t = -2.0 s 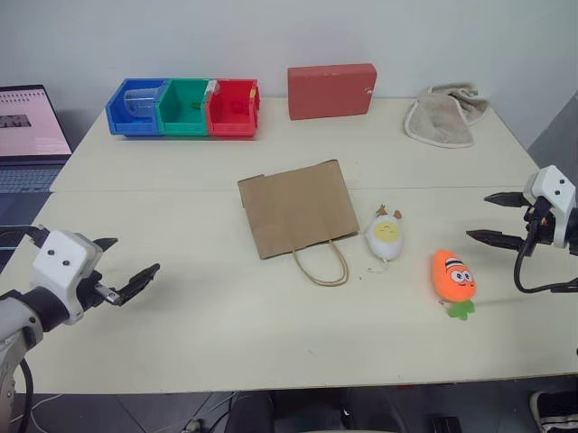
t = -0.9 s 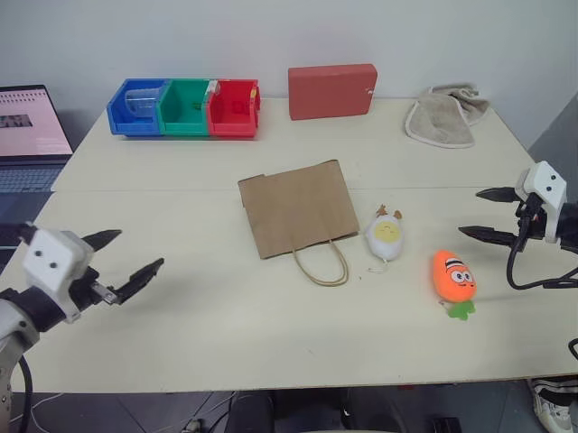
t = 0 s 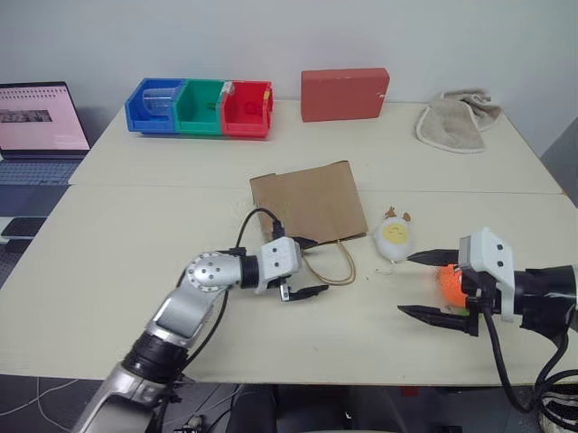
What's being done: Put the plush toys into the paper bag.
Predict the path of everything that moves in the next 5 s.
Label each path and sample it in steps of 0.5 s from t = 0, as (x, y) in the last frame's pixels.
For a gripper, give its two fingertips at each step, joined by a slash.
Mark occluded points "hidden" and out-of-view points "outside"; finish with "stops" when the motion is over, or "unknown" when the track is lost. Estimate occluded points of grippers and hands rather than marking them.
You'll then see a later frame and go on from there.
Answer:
brown paper bag: (309, 209) (309, 209) (312, 210) (316, 208) (318, 205) (312, 199) (303, 190) (305, 203) (309, 209) stops
left gripper: (319, 243)/(329, 287) (332, 249)/(339, 280) (341, 267)/(342, 271) (342, 229)/(344, 232) (341, 196)/(344, 200) (322, 140)/(324, 144) (303, 73)/(306, 78) (323, 161)/(325, 164) (326, 184)/(328, 188) stops
right gripper: (406, 258)/(396, 306) (411, 258)/(398, 305) (412, 262)/(398, 309) (367, 255)/(361, 275) (331, 240)/(329, 244) (326, 242)/(324, 245) (321, 244)/(318, 247) (321, 233)/(318, 236) (406, 212)/(383, 243) (394, 232)/(381, 255) (407, 236)/(404, 246)

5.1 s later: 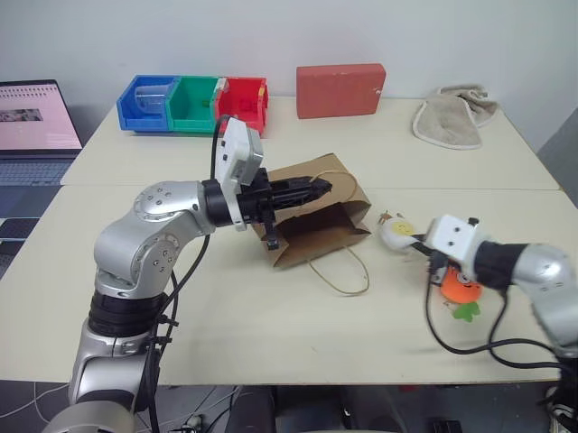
brown paper bag: (310, 210) (310, 212) (312, 213) (314, 214) (317, 216) stops
white and yellow egg plush: (397, 233) (338, 236) (324, 221) (322, 222) (324, 224) (324, 224) (324, 224) (324, 222) (322, 218) stops
orange carrot plush: (459, 283) (456, 282) (458, 284) (459, 285) (461, 285) (460, 280) (412, 266) (329, 245) (303, 235) (299, 238) (297, 237)
left gripper: (331, 184)/(332, 188) (334, 182)/(336, 186) (337, 185)/(339, 189) (340, 188)/(341, 191) (342, 190)/(344, 194) (341, 191)/(343, 195) (340, 190)/(342, 194) (342, 186)/(343, 190) stops
right gripper: (411, 235)/(409, 243) (357, 233)/(354, 245) (336, 212)/(329, 229) (354, 215)/(341, 249) (430, 245)/(423, 291) (466, 262)/(461, 291) (421, 260)/(419, 269) (339, 236)/(335, 246) (314, 218)/(304, 233) (334, 219)/(318, 250) (369, 238)/(352, 276)

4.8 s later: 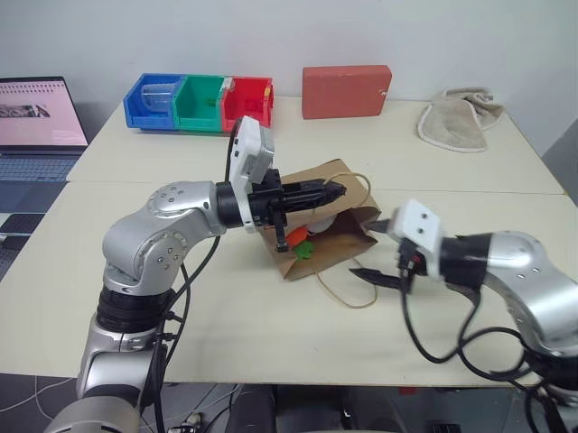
brown paper bag: (319, 218) (317, 218) (317, 218) (333, 207) (346, 220) (345, 222) (344, 221) (346, 221) (348, 221) stops
white and yellow egg plush: (320, 218) (318, 218) (318, 218) (346, 216) (362, 227) hidden hidden hidden hidden hidden hidden
orange carrot plush: (297, 237) (296, 237) (296, 237) (313, 225) (331, 242) (329, 242) hidden hidden hidden hidden hidden
left gripper: (345, 187)/(346, 191) (345, 187)/(347, 190) (342, 187)/(344, 190) (327, 143)/(330, 147) (343, 127)/(347, 134) (331, 133)/(344, 154) (285, 173)/(301, 203) (277, 195)/(296, 227) (291, 201)/(310, 234) (308, 208)/(328, 242) (325, 219)/(337, 233)
right gripper: (363, 226)/(349, 269) (378, 258)/(358, 287) (362, 267)/(359, 272) (398, 231)/(395, 235) (414, 201)/(408, 206) (420, 185)/(404, 200) (433, 195)/(422, 236) (429, 207)/(421, 257) (423, 218)/(416, 265) (422, 218)/(416, 267) (414, 217)/(406, 270)

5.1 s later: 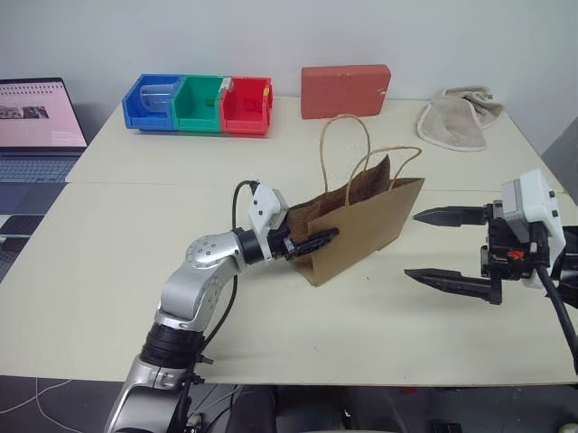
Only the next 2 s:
brown paper bag: (352, 222) (357, 224) (362, 227) (367, 240) (367, 246)
left gripper: (329, 221)/(339, 231) (329, 220)/(333, 224) (327, 215)/(330, 218) (319, 221)/(322, 235) (298, 222)/(303, 253)
right gripper: (412, 217)/(404, 271) (425, 219)/(412, 272) (444, 221)/(425, 273) (458, 226)/(437, 277) (463, 220)/(440, 270)

